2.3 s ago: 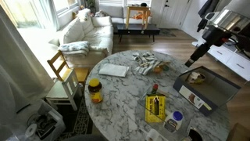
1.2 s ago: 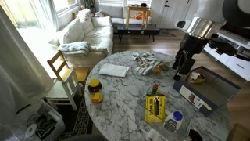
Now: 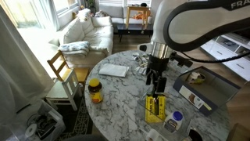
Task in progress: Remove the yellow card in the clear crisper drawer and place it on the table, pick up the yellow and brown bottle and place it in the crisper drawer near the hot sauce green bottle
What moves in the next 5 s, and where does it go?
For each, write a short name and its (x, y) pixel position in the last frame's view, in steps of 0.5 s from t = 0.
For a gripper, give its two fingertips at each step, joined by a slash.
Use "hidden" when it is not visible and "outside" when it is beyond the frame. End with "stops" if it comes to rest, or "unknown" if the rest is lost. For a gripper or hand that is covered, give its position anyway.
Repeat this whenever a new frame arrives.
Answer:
yellow card: (155, 108) (155, 108) (155, 108) (155, 108) (155, 108) (155, 108) (155, 109) (156, 109) (160, 106) (165, 102) (163, 83)
gripper: (149, 85)/(155, 96) (147, 91)/(154, 103) (150, 92)/(158, 104) (150, 94)/(159, 105) (149, 93)/(157, 105) (148, 93)/(156, 104) (150, 94)/(157, 104) (152, 98)/(155, 103) (155, 100)/(155, 100) (162, 96)/(162, 96) (163, 71)/(163, 72)

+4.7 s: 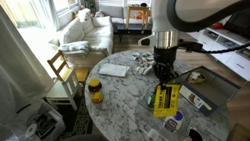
yellow card: (166, 101) (162, 78) (157, 73) (153, 68) (150, 69) (149, 74) (150, 80) (151, 83) (151, 86) stops
gripper: (163, 89)/(163, 89) (162, 65)/(162, 65) (161, 64)/(161, 64) (155, 56)/(155, 56) (154, 60)/(154, 60) (153, 68)/(153, 68) (153, 73)/(153, 73) (158, 77)/(157, 78) (165, 71)/(159, 74) (155, 56)/(147, 62) (136, 52)/(129, 59)

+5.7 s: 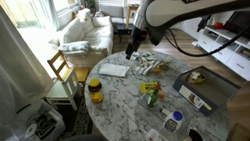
yellow and brown bottle: (95, 91) (95, 91) (95, 91) (95, 91) (95, 91) (95, 91) (96, 86) (97, 75) (104, 69) (120, 72) (139, 78)
gripper: (135, 51)/(128, 59) (114, 62)/(111, 71) (100, 69)/(99, 78) (96, 75)/(98, 84) (94, 79)/(96, 88) (93, 81)/(94, 87) (94, 76)/(95, 82) (95, 62)/(96, 66) (100, 51)/(102, 53) (120, 55)/(122, 56) (137, 63)/(141, 65)

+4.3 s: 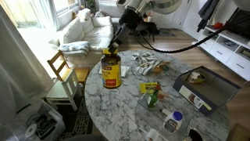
yellow and brown bottle: (111, 69) (130, 75) (144, 81) (152, 89) (155, 96) (158, 103) (162, 107) (162, 107) (159, 107) stops
white bottle with blue cap: (173, 121) (173, 121) (173, 121) (173, 121) (173, 121) (173, 121) (177, 123) stops
gripper: (109, 53)/(111, 54) (132, 59)/(135, 61) (138, 64)/(141, 66) (148, 75)/(153, 77) (150, 83)/(156, 86) (151, 89)/(158, 94) (159, 95)/(166, 100) (159, 93)/(165, 100) (157, 96)/(162, 103) (156, 94)/(162, 103) (155, 90)/(163, 100)

